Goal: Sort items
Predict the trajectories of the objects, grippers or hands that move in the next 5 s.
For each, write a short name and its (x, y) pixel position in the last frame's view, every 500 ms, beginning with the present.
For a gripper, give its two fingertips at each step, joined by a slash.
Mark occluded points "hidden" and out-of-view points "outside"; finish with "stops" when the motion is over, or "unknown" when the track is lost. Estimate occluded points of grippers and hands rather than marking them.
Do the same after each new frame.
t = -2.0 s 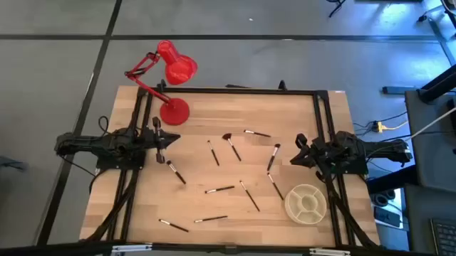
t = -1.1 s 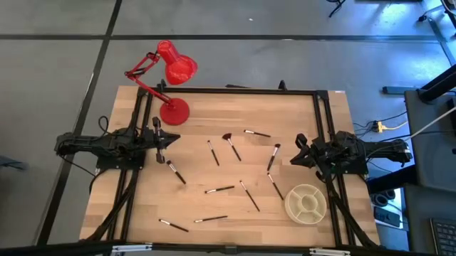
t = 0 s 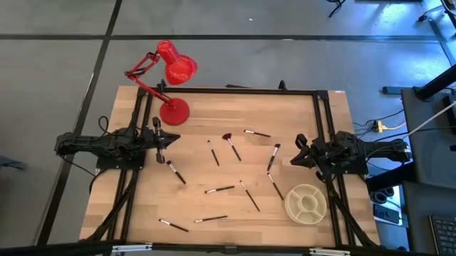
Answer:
robot's left gripper: (181, 136)/(181, 137) (181, 136)/(181, 137) (181, 136)/(181, 137) (181, 136)/(181, 137) (181, 136)/(181, 136) (179, 130)/(179, 131) (177, 127)/(178, 127) (175, 118)/(175, 119) (178, 116)/(180, 118) (182, 118)/(184, 121) (185, 122)/(187, 125)
robot's right gripper: (290, 163)/(290, 162) (290, 164)/(290, 162) (290, 163)/(290, 162) (290, 163)/(290, 162) (290, 163)/(289, 162) (290, 164)/(290, 162) (294, 161)/(293, 159) (285, 133)/(285, 132) (282, 117)/(283, 116) (280, 112)/(281, 111) (255, 123)/(256, 122)

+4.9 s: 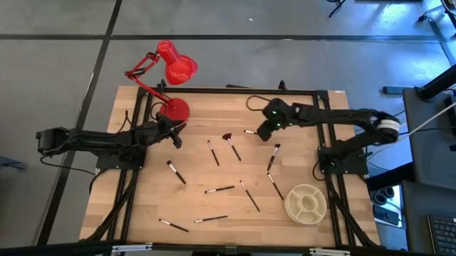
small makeup brush: (257, 133) (257, 133) (257, 133) (257, 133) (255, 134) (251, 135) (252, 139) (257, 143) (266, 146) (273, 149) (274, 153)
robot's left gripper: (184, 122)/(187, 124) (184, 121)/(186, 124) (184, 120)/(185, 122) (184, 119)/(186, 120) (186, 120)/(186, 120) (184, 116)/(184, 116) (184, 113)/(184, 113) (186, 118)/(186, 118) (209, 135)/(209, 135) (232, 137)/(232, 137) (234, 140)/(234, 140)
robot's right gripper: (259, 125)/(260, 124) (248, 125)/(250, 121) (245, 129)/(247, 123) (243, 132)/(245, 127) (243, 135)/(244, 134) (233, 133)/(233, 133) (245, 123)/(245, 123) (252, 132)/(252, 132) (270, 150)/(270, 150) (269, 140)/(269, 140) (273, 150)/(273, 150)

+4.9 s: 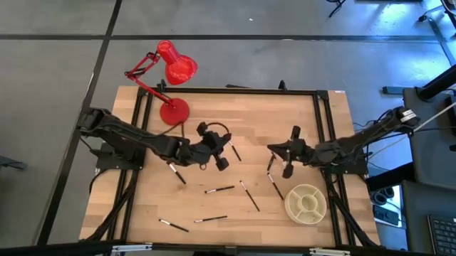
small makeup brush: (271, 151) (284, 163) (297, 175) (306, 186) (304, 198) (304, 202) stops
robot's left gripper: (231, 138)/(231, 138) (246, 152)/(246, 152) (242, 146)/(242, 146) (244, 144)/(244, 145) (244, 140)/(244, 140) (237, 141)/(238, 142) (228, 143)/(229, 145) (221, 140)/(222, 141) (212, 139)/(212, 139) (220, 148)/(220, 148) (221, 145)/(222, 147)
robot's right gripper: (269, 147)/(269, 147) (292, 163)/(292, 163) (299, 169)/(299, 169) (305, 186)/(305, 186) (301, 196)/(300, 195) (303, 181)/(302, 176) (291, 151)/(292, 148) (272, 152)/(273, 150) (269, 145)/(270, 142) (276, 147)/(280, 145) (271, 144)/(280, 141)

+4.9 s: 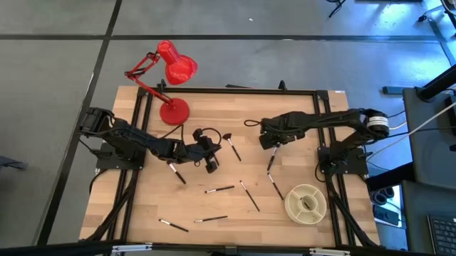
thick makeup brush: (274, 157) (273, 158) (271, 158) (270, 152) (285, 169) (295, 185) (303, 196) (307, 199) stops
robot's left gripper: (221, 146)/(222, 147) (221, 148)/(222, 150) (221, 148)/(222, 151) (222, 145)/(223, 147) (227, 146)/(227, 146) (227, 151)/(227, 152) (227, 150)/(227, 150) (226, 149)/(226, 149) (227, 148)/(227, 148) (217, 145)/(217, 145) (211, 140)/(211, 141)
robot's right gripper: (272, 143)/(281, 140) (271, 147)/(278, 144) (269, 144)/(269, 144) (266, 132)/(266, 132) (280, 155)/(280, 155) (292, 184)/(292, 184) (295, 186)/(296, 185) (292, 175)/(296, 168) (263, 141)/(268, 137) (232, 138)/(236, 134) (221, 134)/(227, 127)

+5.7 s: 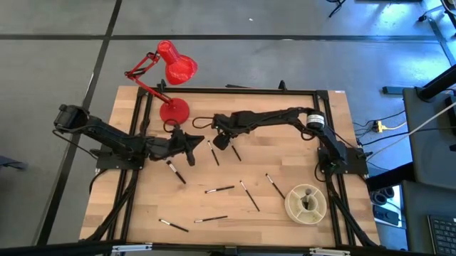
fan makeup brush: (232, 146) (232, 146) (232, 146) (234, 144) hidden hidden hidden (298, 196) (299, 192) (300, 192) (303, 194)
robot's left gripper: (205, 137)/(205, 138) (204, 136)/(205, 138) (204, 135)/(205, 136) (203, 135)/(204, 136) (203, 140)/(203, 141) (202, 137)/(202, 138) (201, 134)/(202, 135) (199, 131)/(199, 132) stops
robot's right gripper: (222, 137)/(229, 129) (224, 139)/(231, 131) (224, 138)/(229, 132) (230, 135)/(230, 135) (245, 122)/(245, 122) (276, 132)/(276, 132) (286, 165)/(286, 165) (291, 191)/(291, 191) (292, 182)/(292, 182) (292, 182)/(292, 182) (297, 186)/(298, 181)

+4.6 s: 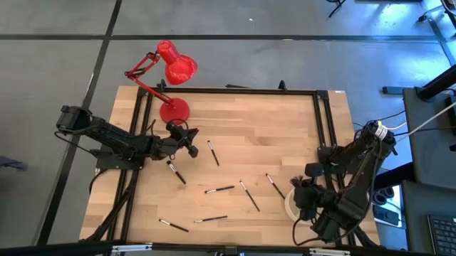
fan makeup brush: (300, 192) (303, 194) (307, 196) (309, 198) (309, 198) (309, 198) hidden hidden hidden (310, 198) (310, 198)
thin makeup brush: (276, 186) (276, 186) (276, 186) (275, 185) (272, 178) (270, 171) (274, 174) (284, 183) (293, 192) (277, 190) (259, 187)
robot's left gripper: (198, 129)/(199, 130) (198, 130)/(199, 131) (205, 135)/(205, 136) (206, 140)/(207, 141) (206, 140)/(206, 141) (206, 139)/(206, 140) (206, 143)/(206, 145) (212, 143)/(212, 144) (215, 138)/(215, 139) (217, 136)/(217, 137) (215, 139)/(216, 140)
robot's right gripper: (293, 183)/(293, 183) (291, 183)/(292, 178) (268, 164)/(271, 160) (265, 175)/(268, 172) (264, 179)/(267, 176) (262, 171)/(262, 171) (273, 165)/(273, 165) (293, 184)/(293, 184) (296, 192)/(297, 188) (274, 158)/(277, 156) (246, 172)/(247, 170)

